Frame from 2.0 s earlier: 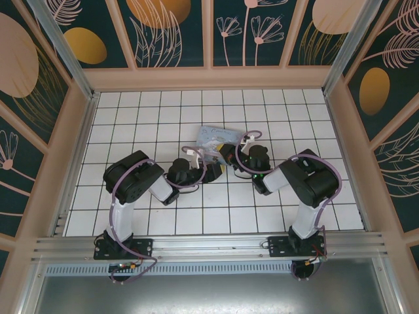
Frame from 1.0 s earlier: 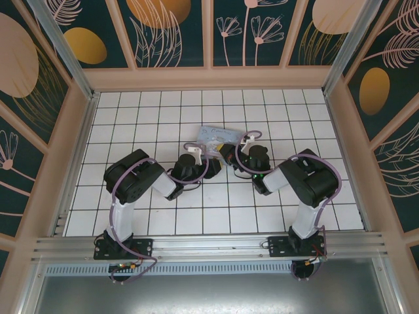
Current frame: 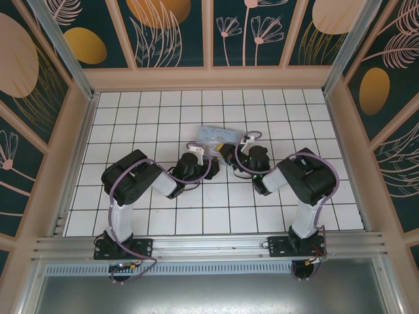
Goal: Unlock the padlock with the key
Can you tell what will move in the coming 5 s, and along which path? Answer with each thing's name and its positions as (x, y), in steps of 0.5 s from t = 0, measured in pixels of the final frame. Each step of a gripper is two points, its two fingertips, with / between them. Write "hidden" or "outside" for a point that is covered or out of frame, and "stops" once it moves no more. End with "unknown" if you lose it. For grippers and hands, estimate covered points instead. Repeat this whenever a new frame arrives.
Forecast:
robot's right gripper: (218, 147)/(218, 147) (218, 146)/(218, 147) (225, 146)/(225, 146) (223, 178)/(224, 178) (226, 183)/(226, 183) (226, 179)/(226, 179) stops

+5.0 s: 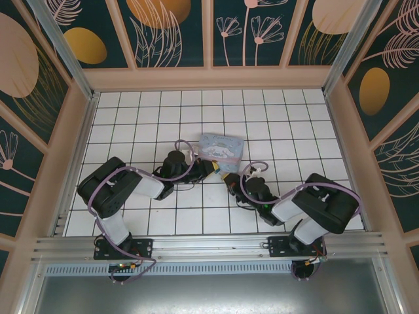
light blue cartoon tin box: (221, 153) (221, 153) (221, 153) (220, 153) (218, 152) (215, 151) (213, 150) (210, 149) (213, 150) (215, 151) (216, 152)
small blue padlock: (217, 169) (217, 169) (217, 169) (216, 167) (214, 164) (213, 163) (212, 161) (210, 162) (212, 167) stops
small silver keys on a ring: (220, 175) (220, 175) (221, 175) (220, 173) (218, 170) (217, 168) (216, 167) (213, 167) (216, 172) (217, 174) (217, 175)
robot's left gripper: (216, 168)/(217, 167) (216, 168)/(217, 167) (216, 168)/(217, 167) (215, 167)/(216, 166) (214, 163)/(214, 162) (213, 163)/(214, 161) (212, 162)/(212, 160) (208, 162)/(209, 161) (212, 167)/(212, 166) stops
robot's right gripper: (224, 176)/(224, 176) (224, 174)/(224, 174) (224, 174)/(224, 174) (223, 172)/(223, 172) (220, 167)/(220, 168) (219, 165)/(219, 165) (217, 163)/(217, 163) (214, 164)/(214, 164) (216, 161)/(218, 170) (221, 172)/(227, 181) (216, 171)/(227, 172)

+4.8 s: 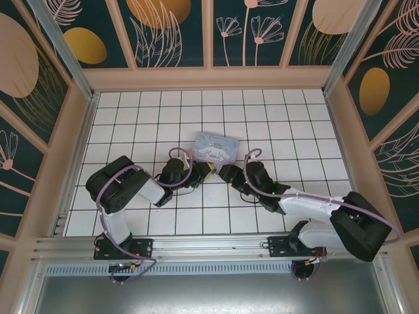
robot's right gripper: (221, 170)/(230, 176) (217, 178)/(227, 177) (222, 182)/(230, 179) (221, 175)/(229, 173) (220, 171)/(222, 170) (217, 171)/(217, 171) (220, 173)/(226, 172) (220, 174)/(227, 173) (214, 174)/(221, 172) (218, 175)/(224, 173) (221, 178)/(227, 176)

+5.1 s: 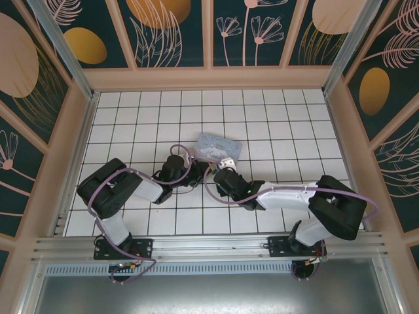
robot's left gripper: (213, 170)/(214, 169) (213, 170)/(214, 169) (213, 169)/(214, 168) (212, 169)/(213, 168) (213, 169)/(214, 168) (211, 173)/(213, 171) (208, 172)/(215, 167) (203, 166)/(214, 161) (191, 155)/(204, 148) (188, 154)/(201, 147) (187, 154)/(201, 147)
robot's right gripper: (221, 179)/(227, 177) (217, 176)/(222, 174) (218, 175)/(221, 174) (217, 174)/(219, 174) (215, 176)/(223, 175) (219, 173)/(227, 173) (220, 162)/(227, 163) (226, 167)/(232, 168) (222, 172)/(228, 173) (217, 172)/(221, 173) (220, 172)/(220, 172)

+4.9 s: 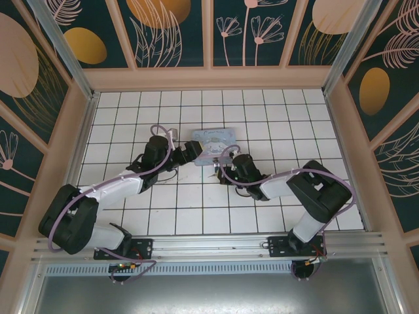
light blue cartoon tin box: (215, 147) (220, 149) (223, 151) (226, 152) (228, 153) (229, 152) stops
small blue padlock: (217, 168) (224, 168) (229, 169) (232, 170) (235, 170) (238, 169) (240, 164) (242, 158) (248, 157) (239, 175) (208, 189)
small silver keys on a ring: (215, 175) (221, 176) (225, 177) (228, 178) (231, 178) (234, 176) (236, 172) (238, 165) (244, 164) (238, 183) (207, 197)
robot's left gripper: (188, 153)/(201, 147) (182, 146)/(199, 142) (188, 146)/(207, 145) (192, 150)/(211, 152) (195, 153)/(214, 156) (197, 151)/(216, 155) (199, 151)/(217, 155) (201, 151)/(218, 154) (201, 151)/(218, 154) (199, 149)/(220, 153) (187, 132)/(210, 135)
robot's right gripper: (219, 172)/(220, 172) (225, 171)/(225, 171) (229, 174)/(229, 174) (232, 176)/(232, 176) (236, 175)/(236, 175) (238, 173)/(238, 173) (240, 170)/(240, 170) (243, 161)/(243, 161) (248, 158)/(248, 158) (244, 177)/(244, 177) (215, 198)/(216, 198)

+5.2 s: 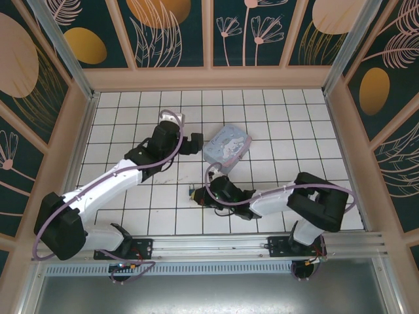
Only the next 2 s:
small blue padlock: (192, 192) (200, 194) stops
small silver keys on a ring: (192, 199) (200, 202) stops
robot's left gripper: (175, 135)/(198, 136) (171, 141)/(194, 141) (147, 131)/(172, 127) (106, 135)/(130, 125) (107, 147)/(131, 142)
robot's right gripper: (195, 195)/(195, 195) (202, 193)/(209, 196) (228, 154)/(244, 162) (282, 126)/(301, 139) (290, 134)/(313, 143)

